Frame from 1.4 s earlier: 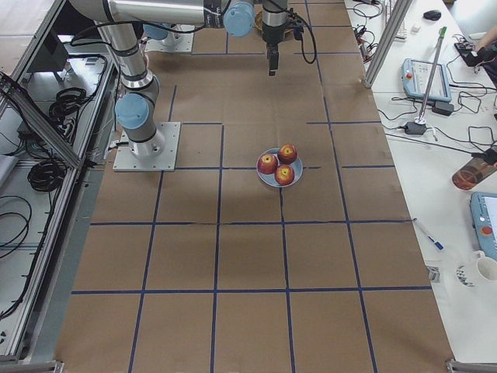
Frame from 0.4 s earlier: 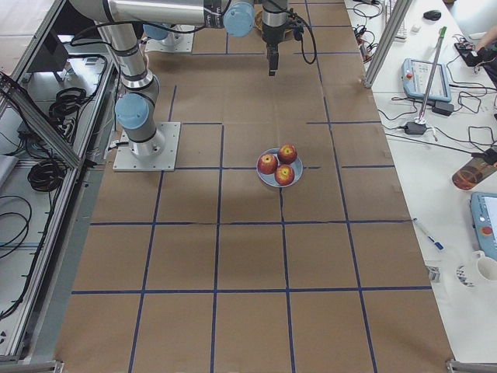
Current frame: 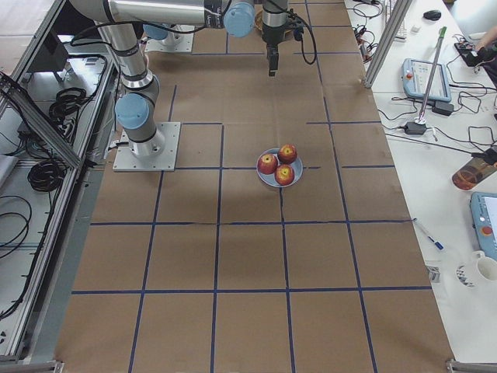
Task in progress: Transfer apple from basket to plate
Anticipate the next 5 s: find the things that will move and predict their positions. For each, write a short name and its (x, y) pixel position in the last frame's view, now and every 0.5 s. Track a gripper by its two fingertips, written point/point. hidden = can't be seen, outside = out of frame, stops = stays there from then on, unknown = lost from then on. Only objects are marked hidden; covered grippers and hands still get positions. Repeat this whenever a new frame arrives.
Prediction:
red-yellow apple: hidden hidden hidden hidden hidden hidden hidden hidden (285, 63) (284, 69) (283, 76)
robot's left gripper: outside outside outside/(265, 3) (280, 6)/(273, 13) (285, 18)/(278, 24) (283, 23)/(276, 29) (282, 24)/(278, 28) (286, 28)/(283, 34) (284, 61)/(283, 68) (283, 79)/(281, 86) (283, 74)/(281, 85)

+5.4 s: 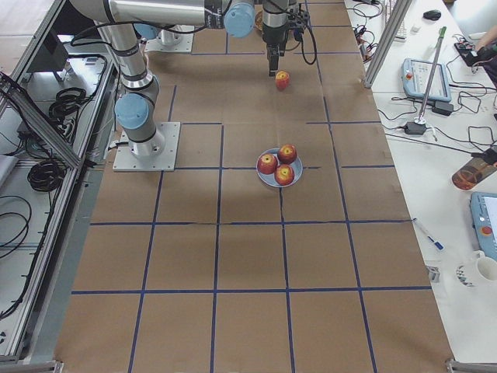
red-yellow apple: (283, 79) (283, 79) (283, 79) (283, 79) (283, 79) (283, 79) (284, 79) (290, 82) (295, 94) (289, 130) (283, 144)
robot's left gripper: (284, 42)/(282, 54) outside/(265, 2) outside stops
robot's right gripper: (270, 60)/(272, 76) (275, 59)/(277, 75) (280, 50)/(281, 65) (284, 54)/(284, 67) (281, 67)/(281, 79) (281, 76)/(281, 87) (283, 80)/(283, 87) (290, 76)/(290, 83) (295, 93)/(296, 102) (287, 131)/(288, 141) (276, 147)/(277, 158)

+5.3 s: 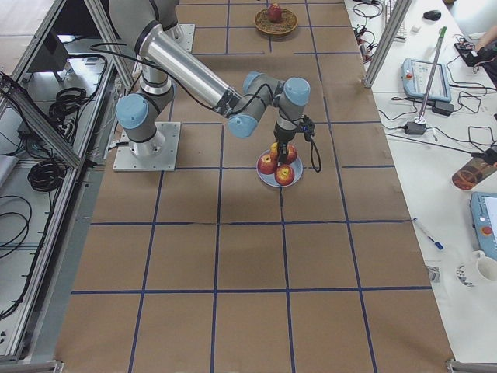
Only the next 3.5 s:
robot's right gripper: (277, 150)/(278, 161) (280, 153)/(281, 164) (281, 150)/(283, 165) (286, 133)/(288, 151) (283, 87)/(285, 103) (275, 55)/(275, 69) (267, 48)/(266, 63) (266, 50)/(266, 65)

